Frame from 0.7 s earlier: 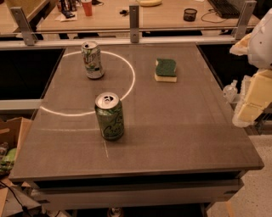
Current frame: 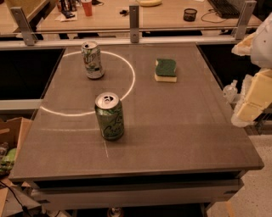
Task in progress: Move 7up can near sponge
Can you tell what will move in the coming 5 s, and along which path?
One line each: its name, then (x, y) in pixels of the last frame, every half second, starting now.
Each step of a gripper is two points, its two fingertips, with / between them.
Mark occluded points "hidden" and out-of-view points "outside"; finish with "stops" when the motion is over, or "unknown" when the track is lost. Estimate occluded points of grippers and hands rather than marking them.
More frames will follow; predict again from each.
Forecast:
white robot gripper with yellow fingers: (233, 51)/(235, 122) (239, 69)/(229, 132) (222, 76)/(215, 137) (203, 78)/(204, 138) (202, 77)/(203, 138) (183, 82)/(183, 150) (167, 84)/(165, 154) (152, 85)/(147, 153) (137, 85)/(130, 153) (123, 90)/(115, 151) (112, 100)/(105, 143)

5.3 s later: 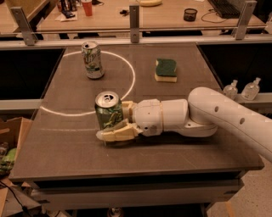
green LaCroix can: (110, 115) (125, 113) (152, 112) (184, 114) (204, 114) (203, 107) (206, 86) (209, 72) (206, 64) (203, 62) (203, 63)
white robot gripper with yellow fingers: (105, 108)/(99, 135) (119, 109)/(113, 133) (143, 109)/(138, 131) (174, 109)/(167, 131) (194, 109)/(186, 130) (194, 102)/(186, 122) (198, 82)/(191, 100) (202, 69)/(195, 86) (199, 62)/(192, 77) (196, 61)/(189, 75) (196, 61)/(190, 75)

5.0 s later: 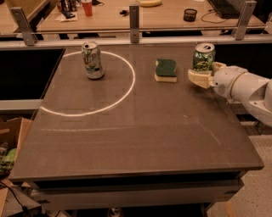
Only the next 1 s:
green LaCroix can: (203, 63) (202, 64) (199, 67)
white robot gripper with yellow fingers: (196, 61)/(190, 75) (195, 62)/(188, 75) (192, 65)/(185, 78)

